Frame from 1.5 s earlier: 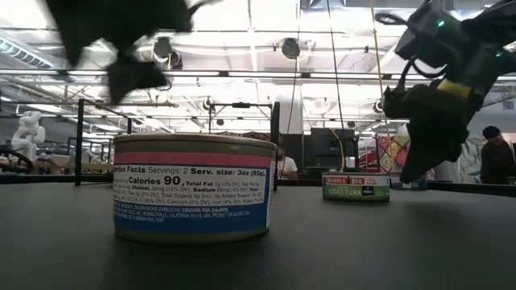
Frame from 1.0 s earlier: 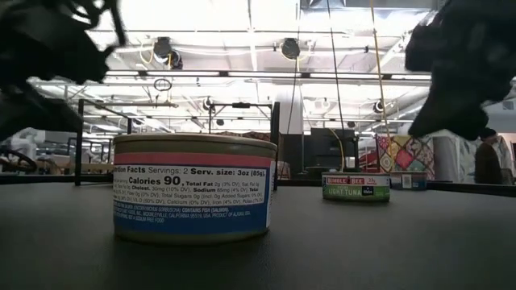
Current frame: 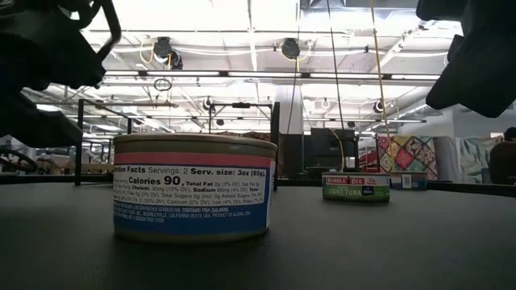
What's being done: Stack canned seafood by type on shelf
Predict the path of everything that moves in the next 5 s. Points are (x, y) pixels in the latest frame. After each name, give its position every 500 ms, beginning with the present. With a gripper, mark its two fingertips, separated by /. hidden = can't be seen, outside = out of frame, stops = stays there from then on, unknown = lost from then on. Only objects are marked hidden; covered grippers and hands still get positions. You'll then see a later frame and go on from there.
green tuna can: hidden hidden (2, 138) (83, 128) (164, 119) (180, 124) (181, 129) (182, 133) (181, 134) hidden hidden
left gripper: outside outside (0, 116)/(10, 116) (73, 112)/(80, 111) (147, 109)/(150, 105) (161, 116)/(164, 113) (163, 123)/(167, 120) (167, 127)/(170, 125) (165, 129)/(169, 126) (164, 128)/(169, 124) (169, 115)/(175, 110)
right gripper: (433, 109)/(427, 101) (436, 106)/(429, 99) (439, 104)/(432, 97) (447, 101)/(440, 91) (454, 99)/(448, 86) stops

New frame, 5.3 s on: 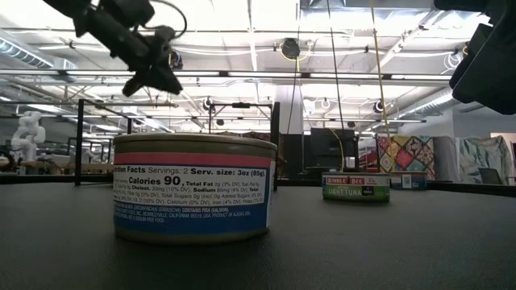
blue and pink salmon can: hidden hidden hidden hidden hidden hidden hidden hidden (212, 99) (189, 112) (166, 125)
left gripper: (177, 94)/(182, 89) (184, 117)/(199, 112) (192, 140)/(216, 134) (205, 158)/(232, 151) (209, 170)/(236, 164) (215, 173)/(231, 169) (231, 155)/(239, 152) (233, 118)/(237, 114) (211, 87)/(216, 84) (191, 102)/(195, 99) (170, 116)/(174, 114)
right gripper: (456, 98)/(450, 85) (439, 103)/(433, 92) (423, 107)/(417, 99) stops

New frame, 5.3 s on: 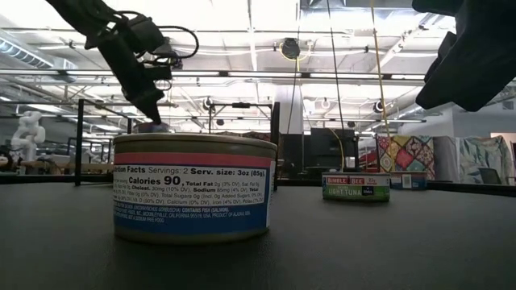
blue and pink salmon can: (194, 188) (194, 188) (194, 188) (194, 188) (194, 188) (194, 188) (194, 188) (194, 188) (194, 188) (212, 185) (225, 72)
left gripper: (158, 125)/(161, 122) (159, 133)/(163, 130) (160, 133)/(164, 131) (159, 112)/(173, 108) (156, 86)/(185, 78) outside (117, 42)/(182, 52) (92, 154)/(165, 149) (109, 182)/(164, 173) (153, 166)/(166, 162) (190, 49)/(198, 43)
right gripper: (421, 108)/(415, 101) (421, 108)/(415, 101) (421, 108)/(415, 101) (420, 108)/(415, 101) (418, 106)/(413, 99) (416, 100)/(410, 92) (415, 95)/(409, 87) stops

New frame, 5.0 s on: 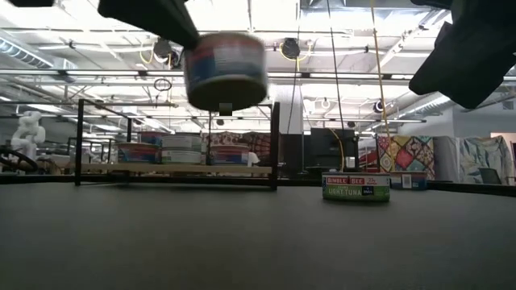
blue and pink salmon can: (225, 72) (173, 86) (131, 116) (136, 128) (140, 135) stops
left gripper: (190, 49)/(198, 43) (160, 70)/(164, 67) (126, 106)/(131, 102) (132, 119)/(137, 117) (136, 127)/(141, 124) (141, 118)/(146, 115) (149, 103)/(153, 100) (198, 56)/(202, 52) (258, 83)/(261, 77) (278, 91)/(280, 85) (282, 94)/(283, 88)
right gripper: (414, 94)/(409, 87) (414, 94)/(410, 87) (414, 94)/(409, 87) (414, 94)/(408, 87) (414, 94)/(408, 87) (414, 94)/(408, 87) (414, 94)/(408, 87) (407, 104)/(401, 97) (389, 142)/(385, 136) (382, 145)/(378, 142) (386, 152)/(383, 149)

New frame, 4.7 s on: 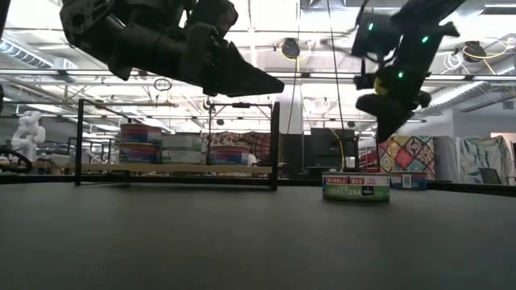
blue and pink can with gold pull-tab lid: (407, 180) (407, 180) (407, 180) (407, 180) (406, 179) (402, 176) (399, 173) (397, 172) (400, 172) (394, 172) (377, 172)
left gripper: (282, 91)/(284, 85) (282, 97)/(283, 91) (281, 101)/(283, 96) (280, 105)/(282, 100) (280, 107)/(281, 103) stops
right gripper: (380, 143)/(377, 140) (390, 158)/(387, 155) (397, 172)/(394, 168) (399, 179)/(395, 175) (398, 174)/(394, 171) (394, 166)/(390, 162) (390, 157)/(386, 154) (386, 153)/(393, 148) (390, 160)/(395, 156) (382, 160)/(385, 157) (362, 157)/(365, 155)

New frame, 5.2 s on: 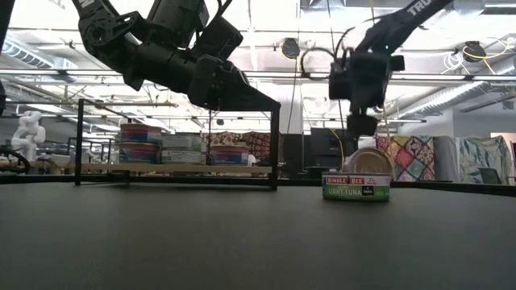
blue and pink can with gold pull-tab lid: (368, 172) (356, 171) (356, 171) (357, 171) (350, 154) (341, 133) (330, 121) (317, 116) (310, 112) (303, 104) (293, 91)
left gripper: (279, 110)/(281, 105) (279, 110)/(281, 105) (275, 118)/(277, 113) (272, 125)/(275, 120) (276, 116)/(277, 108) (281, 102)/(281, 91) (290, 98)/(287, 87) (302, 101)/(296, 92) (308, 104)/(301, 98) (300, 97)/(294, 92) (289, 82)/(285, 78)
right gripper: (353, 157)/(356, 155) (345, 122)/(342, 120) (352, 142)/(342, 143) (357, 164)/(345, 162) (354, 152)/(342, 148) (348, 131)/(337, 126) (339, 119)/(330, 114) (328, 114)/(320, 109) (322, 111)/(314, 106) (334, 95)/(322, 97) (353, 70)/(332, 85)

